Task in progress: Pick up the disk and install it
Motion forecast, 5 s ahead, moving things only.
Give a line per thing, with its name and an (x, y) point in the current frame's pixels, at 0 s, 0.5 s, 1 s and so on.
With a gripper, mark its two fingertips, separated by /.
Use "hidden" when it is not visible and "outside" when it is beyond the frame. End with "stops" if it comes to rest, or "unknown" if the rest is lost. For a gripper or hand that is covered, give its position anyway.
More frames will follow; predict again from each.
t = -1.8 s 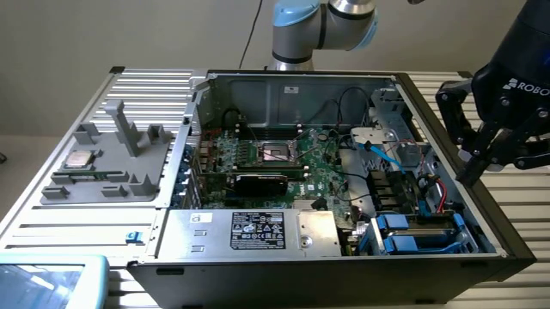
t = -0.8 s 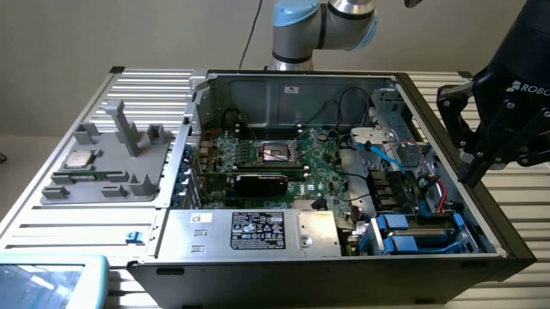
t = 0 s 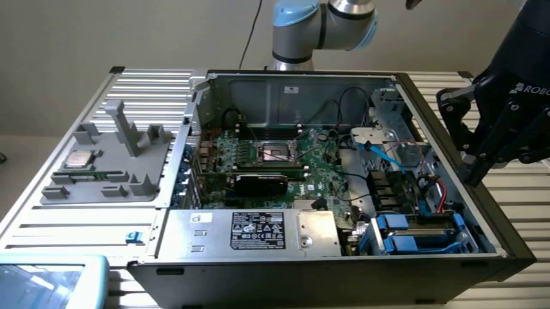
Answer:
gripper: (467, 178)/(467, 177) (467, 177)/(467, 177) (468, 177)/(467, 177) (468, 177)/(467, 177) (467, 177)/(466, 177) (463, 181)/(463, 181) (461, 183)/(461, 183) (458, 188)/(458, 188) (458, 188)/(457, 189) (456, 191)/(456, 191) (452, 195)/(452, 195)

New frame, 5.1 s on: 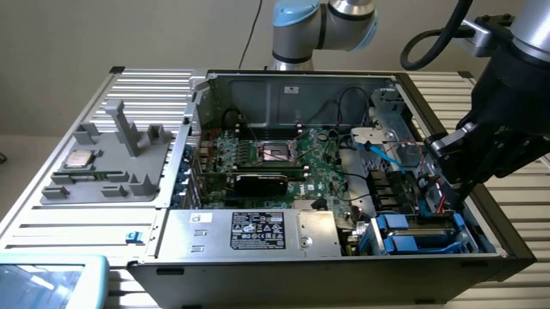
gripper: (452, 196)/(451, 196) (451, 196)/(451, 196) (451, 196)/(451, 196) (451, 197)/(450, 197) (447, 201)/(447, 201) (442, 205)/(442, 205) (439, 207)/(439, 207) (438, 208)/(438, 208) (437, 210)/(437, 210) (435, 213)/(434, 213) (432, 216)/(431, 216)

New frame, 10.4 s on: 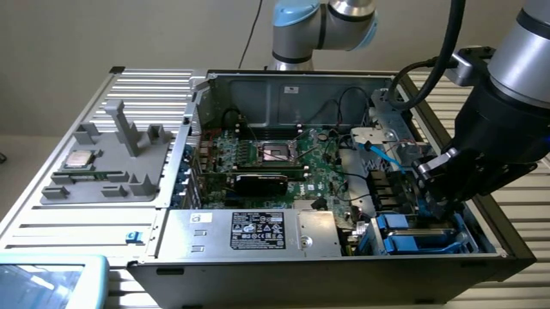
gripper: (439, 211)/(439, 211) (441, 211)/(440, 211) (444, 211)/(444, 211) (444, 211)/(444, 211) (444, 211)/(444, 211) (445, 211)/(444, 211) (450, 211)/(450, 211) (450, 211)/(450, 211) (450, 211)/(450, 211) (449, 213)/(449, 213) (447, 216)/(446, 216)

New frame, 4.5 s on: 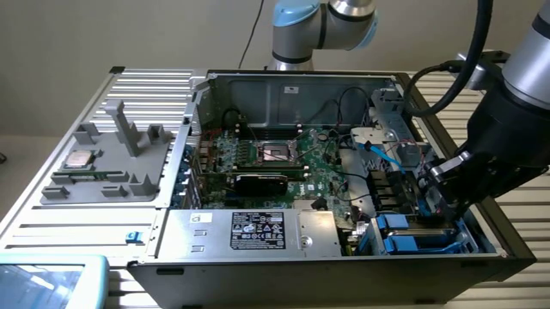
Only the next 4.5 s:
gripper: (449, 213)/(449, 213) (447, 216)/(446, 216) (446, 217)/(446, 217) (446, 217)/(446, 217) (446, 218)/(445, 218) (445, 218)/(445, 219) (447, 215)/(447, 216) (457, 206)/(456, 206) (466, 195)/(466, 196) (467, 195)/(466, 195)

